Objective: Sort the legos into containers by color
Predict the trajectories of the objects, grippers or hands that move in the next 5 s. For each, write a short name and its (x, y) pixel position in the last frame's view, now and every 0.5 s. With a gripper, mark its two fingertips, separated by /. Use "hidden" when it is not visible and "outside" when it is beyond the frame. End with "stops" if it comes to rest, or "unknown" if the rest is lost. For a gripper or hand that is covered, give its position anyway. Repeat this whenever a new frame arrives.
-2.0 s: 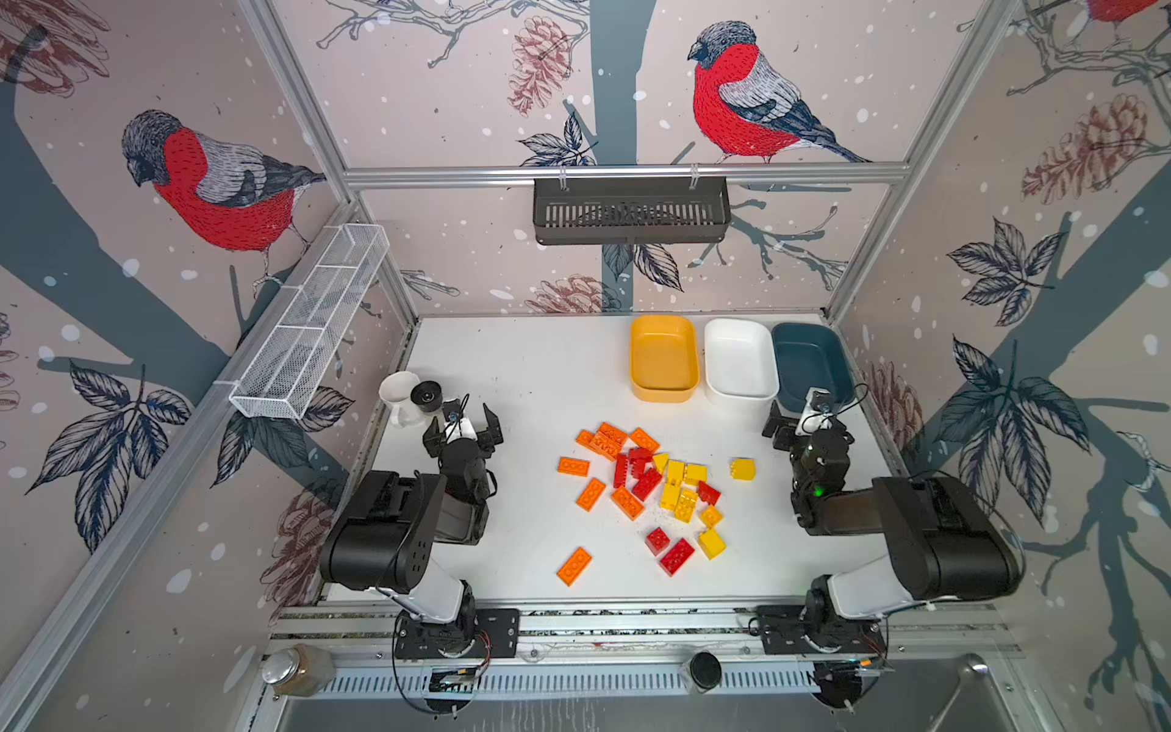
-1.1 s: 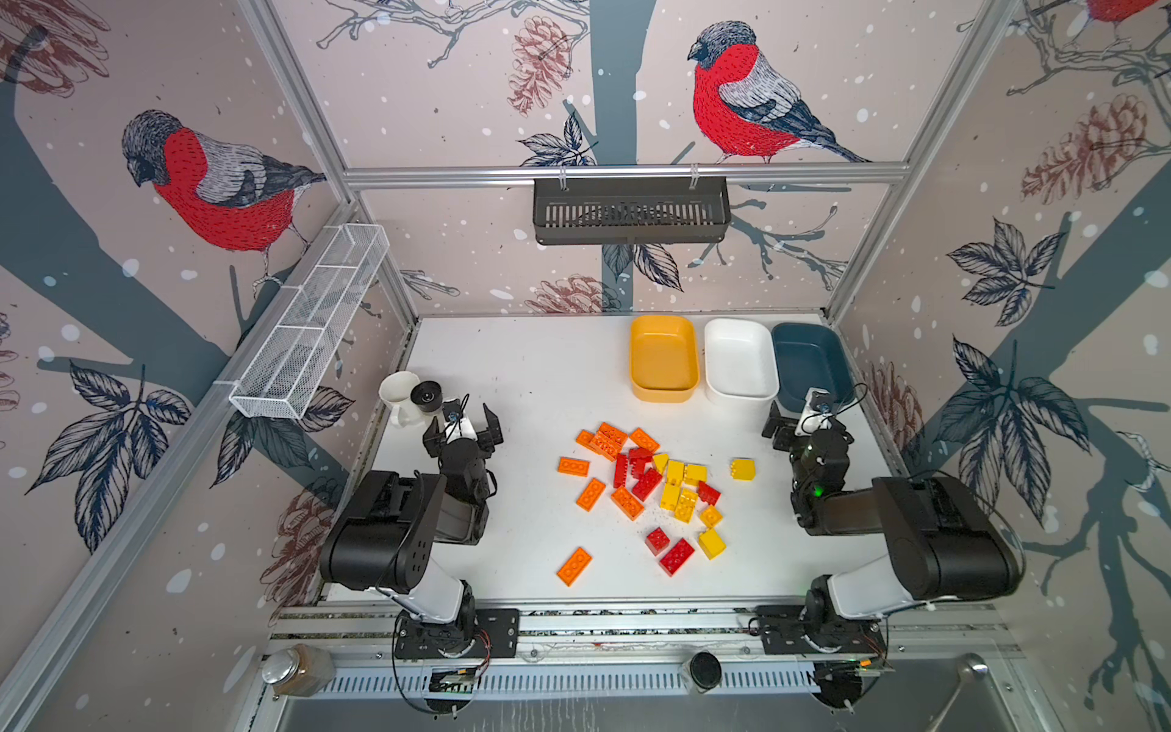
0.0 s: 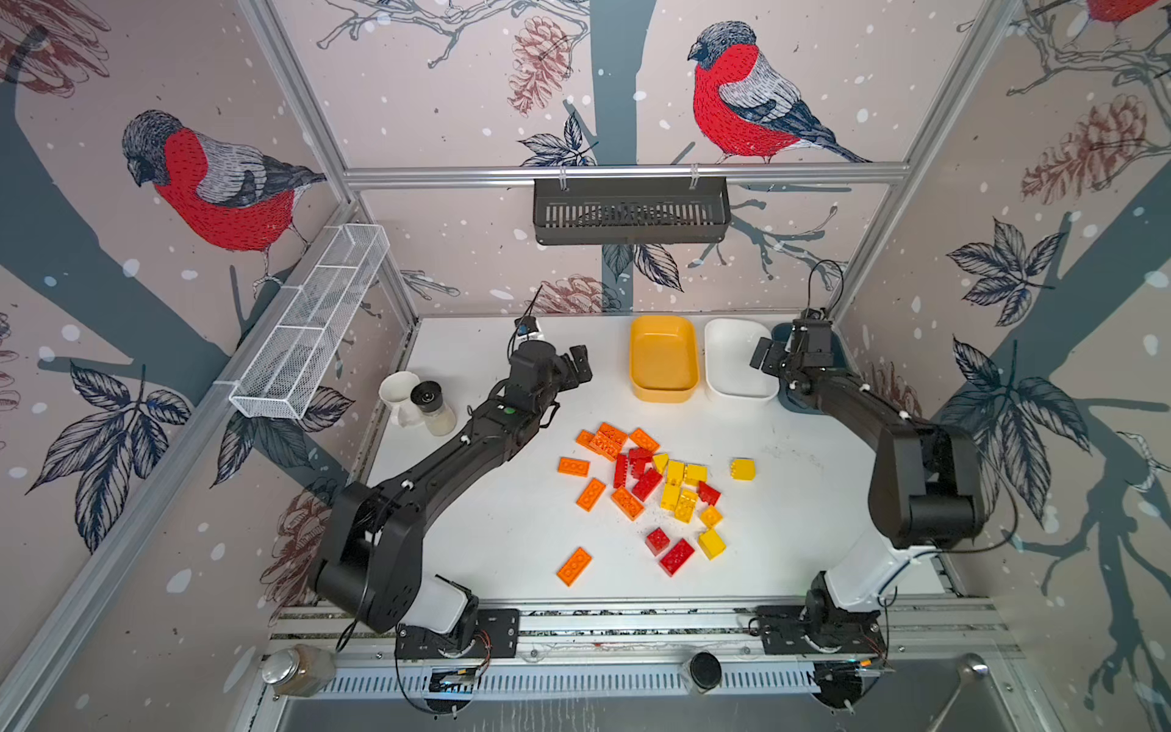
yellow container: (664, 357) (664, 357) (645, 358) (609, 364) (575, 377) stops
white container: (739, 361) (739, 361) (714, 362) (679, 369) (651, 381) (641, 379) stops
dark teal container: (812, 368) (811, 368) (785, 365) (749, 368) (724, 378) (711, 371) stops
left gripper: (578, 348)/(587, 377) (631, 338)/(637, 364) (635, 346)/(638, 366) (607, 372)/(607, 390) (580, 389)/(578, 409) (573, 388)/(571, 409) (581, 371)/(579, 394) (591, 360)/(586, 385) (602, 351)/(598, 378) (612, 347)/(608, 375) (615, 348)/(612, 377)
right gripper: (759, 340)/(752, 366) (759, 345)/(755, 369) (728, 351)/(727, 373) (692, 357)/(692, 379) (664, 367)/(664, 389) (654, 358)/(654, 380) (656, 352)/(655, 379) (685, 366)/(682, 396) (699, 365)/(699, 391) (694, 371)/(695, 394) (689, 377)/(690, 399)

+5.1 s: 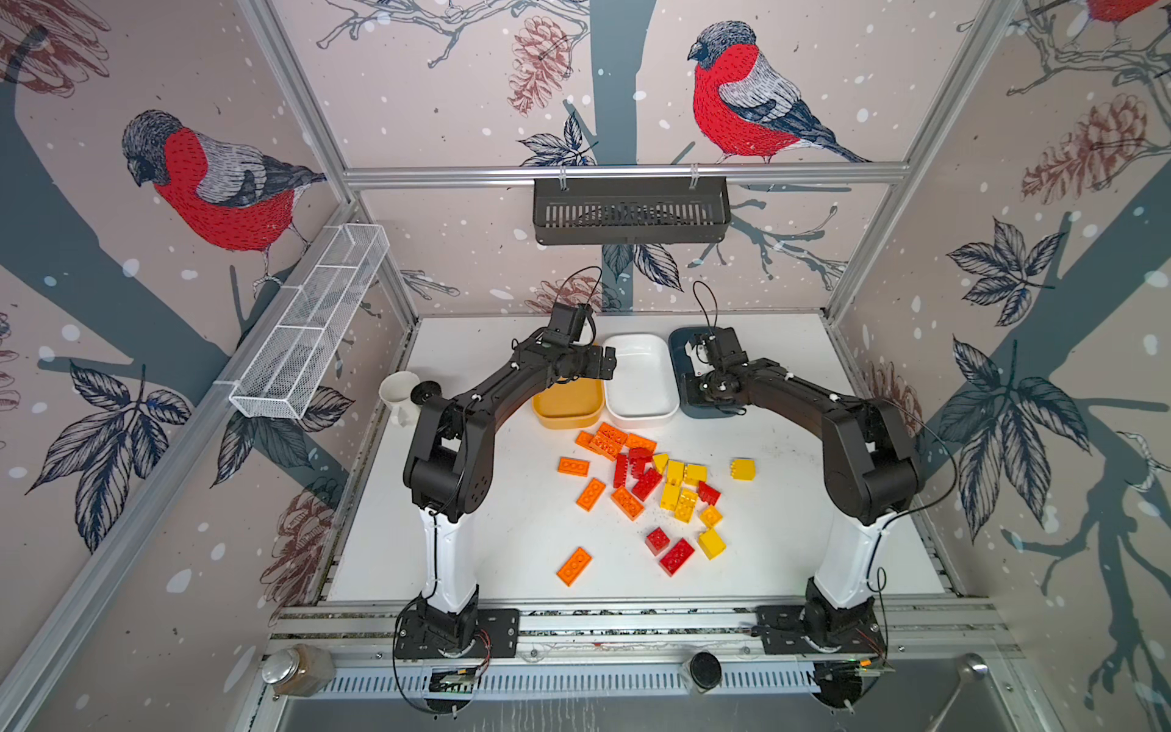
yellow lego brick: (743, 468) (743, 468) hidden hidden hidden hidden (690, 379) stops
left gripper: (615, 350)/(611, 379) (611, 381)/(607, 415) (582, 416)/(582, 450) (573, 414)/(579, 445) (580, 407)/(585, 440) (587, 408)/(590, 441) (594, 412)/(596, 445) (599, 419)/(601, 452) (600, 416)/(602, 447) (606, 419)/(608, 450) (611, 422)/(613, 454)
right gripper: (688, 379)/(690, 401) (707, 403)/(708, 433) (727, 446)/(726, 478) (726, 447)/(726, 475) (720, 436)/(721, 463) (696, 393)/(698, 419) (675, 360)/(678, 387) (684, 410)/(684, 443) (690, 449)/(692, 482) stops

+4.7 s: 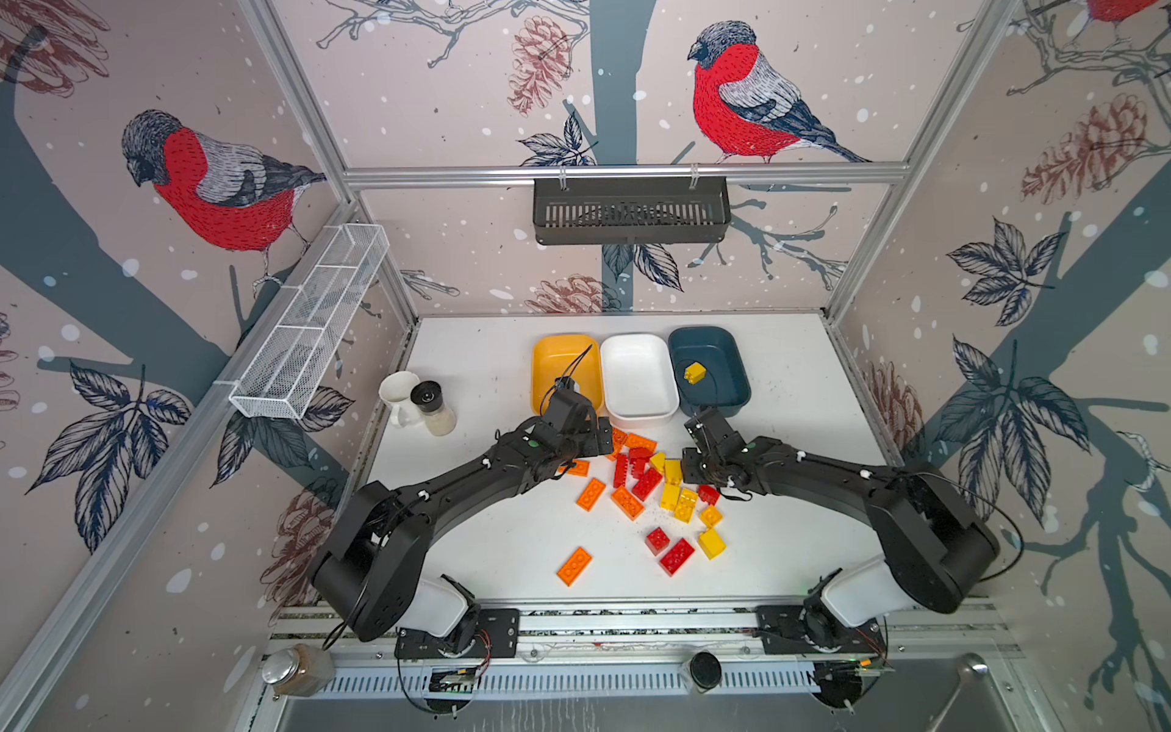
left gripper: (609, 421)/(611, 452) (612, 422)/(614, 455) (615, 421)/(617, 452) (621, 425)/(622, 456) (627, 429)/(628, 459) (635, 428)/(637, 456) (636, 434)/(637, 457) (639, 439)/(637, 459) (634, 432)/(623, 461) (634, 434)/(622, 456) (637, 426)/(631, 446)
right gripper: (682, 454)/(684, 481) (698, 451)/(698, 478) (719, 425)/(725, 450) (730, 415)/(734, 442) (742, 405)/(744, 433) (754, 406)/(761, 436) (748, 415)/(757, 441) (745, 420)/(756, 444) (743, 422)/(754, 446) (742, 423)/(753, 447) (730, 425)/(743, 450)

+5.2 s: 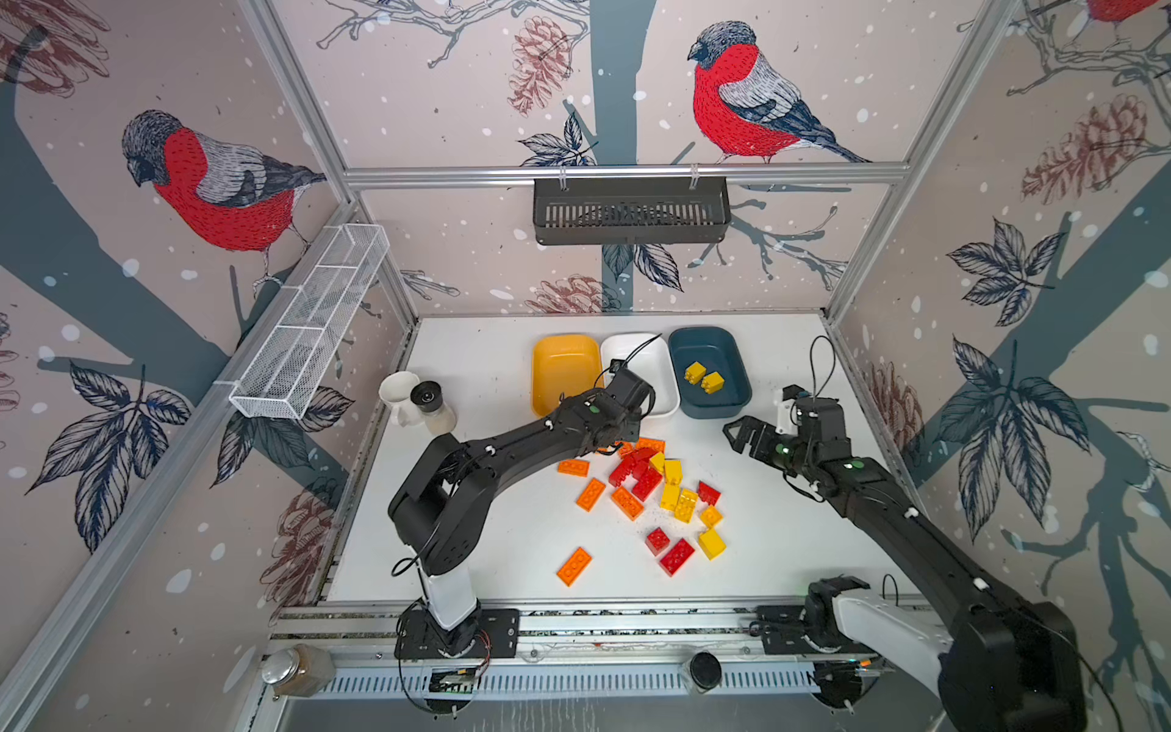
left gripper: (639, 421)/(635, 441) (656, 385)/(652, 407) (651, 399)/(648, 422) (638, 431)/(637, 457) (641, 439)/(638, 459) (645, 431)/(641, 450) (650, 411)/(647, 431) (659, 374)/(655, 395) (657, 393)/(651, 419) (648, 423)/(639, 449) (642, 439)/(632, 464)
right gripper: (725, 426)/(737, 452) (680, 431)/(692, 458) (665, 430)/(673, 457) (666, 427)/(670, 454) (670, 426)/(674, 454) (673, 430)/(677, 457) (678, 436)/(681, 463) (688, 436)/(690, 463) stops

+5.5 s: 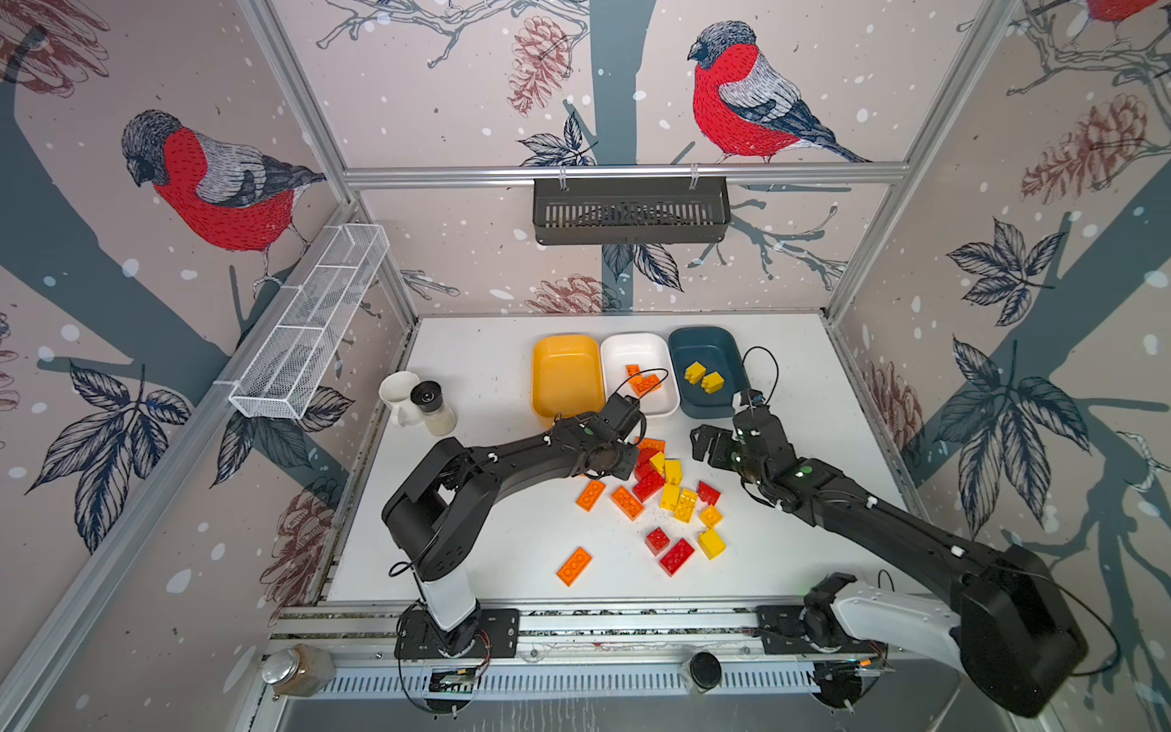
yellow lego brick: (673, 472) (673, 472) (673, 472) hidden hidden hidden hidden hidden (694, 391) (712, 401) (714, 401)
left gripper: (637, 454)/(626, 478) (613, 401)/(608, 419) (595, 375)/(591, 393) (596, 365)/(598, 393) (598, 373)/(601, 404) (611, 385)/(612, 418) (619, 392)/(621, 428) (616, 403)/(618, 439) (614, 420)/(615, 454) (619, 435)/(617, 464) (625, 444)/(620, 467)
right gripper: (692, 432)/(695, 459) (693, 434)/(695, 461) (675, 445)/(681, 472) (668, 453)/(671, 481) (664, 457)/(666, 484) (674, 443)/(677, 468) (700, 398)/(701, 423) (703, 358)/(703, 383) (691, 350)/(691, 380) (701, 367)/(703, 397) (721, 391)/(722, 419)

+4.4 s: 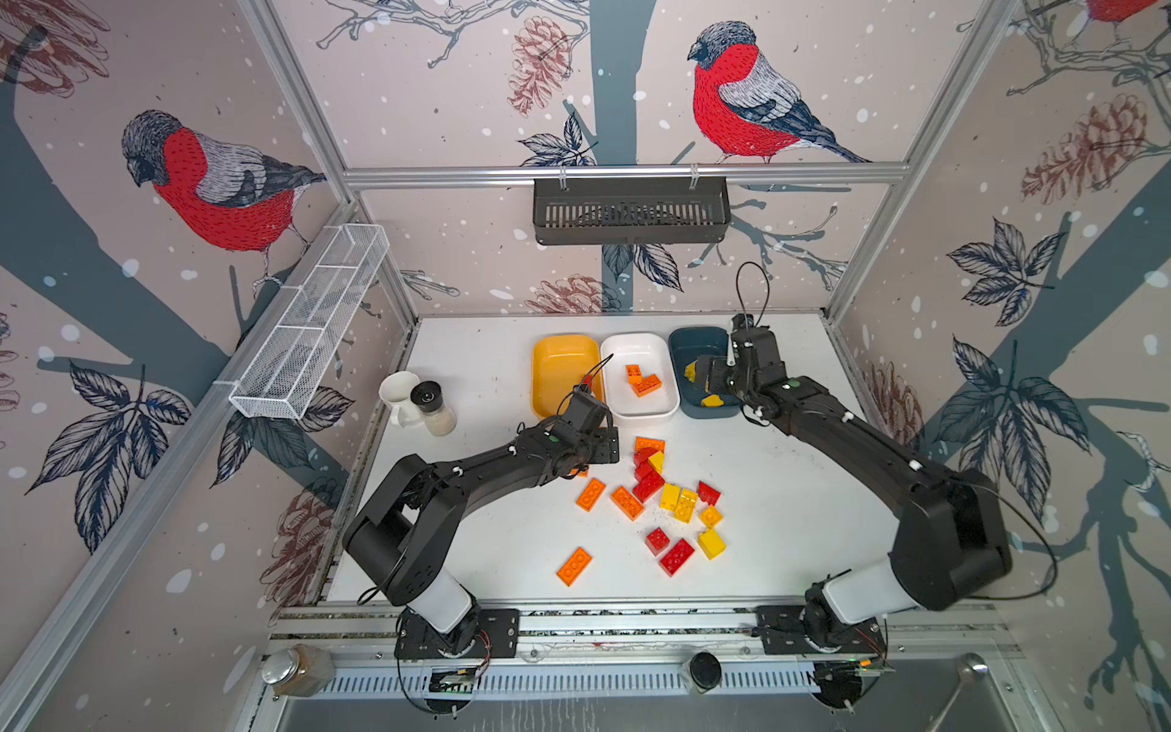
left gripper: (618, 432)/(617, 463) (623, 443)/(619, 467) (633, 447)/(626, 468) (634, 450)/(626, 469) (642, 428)/(636, 448) (656, 402)/(650, 423) (664, 380)/(660, 404) (663, 411)/(656, 439) (661, 441)/(650, 472) (655, 445)/(643, 472) (649, 449)/(636, 472)
right gripper: (697, 359)/(697, 390) (718, 389)/(719, 418) (736, 397)/(731, 425) (742, 399)/(736, 427) (744, 401)/(739, 430) (753, 391)/(744, 422) (754, 390)/(745, 421) (746, 401)/(740, 431) (737, 412)/(734, 442) (723, 416)/(724, 446) (709, 419)/(713, 450)

